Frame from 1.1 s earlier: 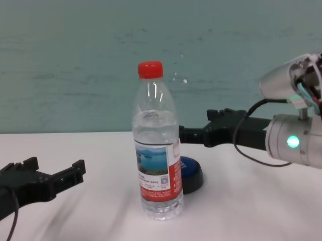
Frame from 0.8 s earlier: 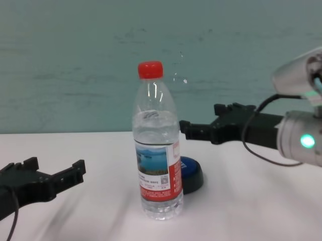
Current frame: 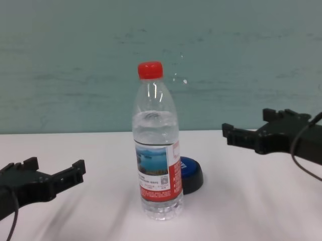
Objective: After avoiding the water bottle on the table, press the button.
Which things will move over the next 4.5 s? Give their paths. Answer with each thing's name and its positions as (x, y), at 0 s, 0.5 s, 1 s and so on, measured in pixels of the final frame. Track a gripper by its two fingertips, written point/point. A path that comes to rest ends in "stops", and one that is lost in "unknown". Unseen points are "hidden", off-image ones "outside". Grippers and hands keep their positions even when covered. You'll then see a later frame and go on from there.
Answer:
robot's right gripper: (225, 113)/(265, 101) (250, 102)/(297, 92) (277, 114)/outside (293, 133)/outside (286, 139)/outside (282, 139)/outside (280, 141)/outside stops

